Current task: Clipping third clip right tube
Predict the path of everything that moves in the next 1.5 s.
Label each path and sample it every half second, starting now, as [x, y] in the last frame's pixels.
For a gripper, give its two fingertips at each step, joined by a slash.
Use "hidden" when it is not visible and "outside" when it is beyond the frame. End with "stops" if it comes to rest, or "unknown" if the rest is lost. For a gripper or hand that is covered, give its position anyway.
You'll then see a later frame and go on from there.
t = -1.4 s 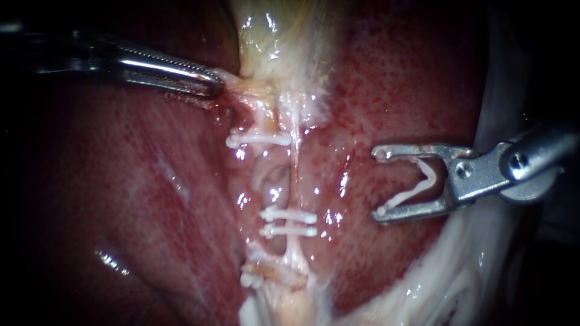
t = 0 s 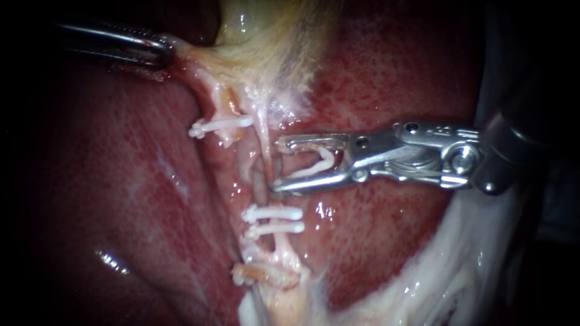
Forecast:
white surgical clip: [306, 164] [273, 170] stops
right gripper: [278, 142]/[272, 189] [242, 150]/[240, 194] [233, 157]/[237, 194] [232, 164]/[234, 183]

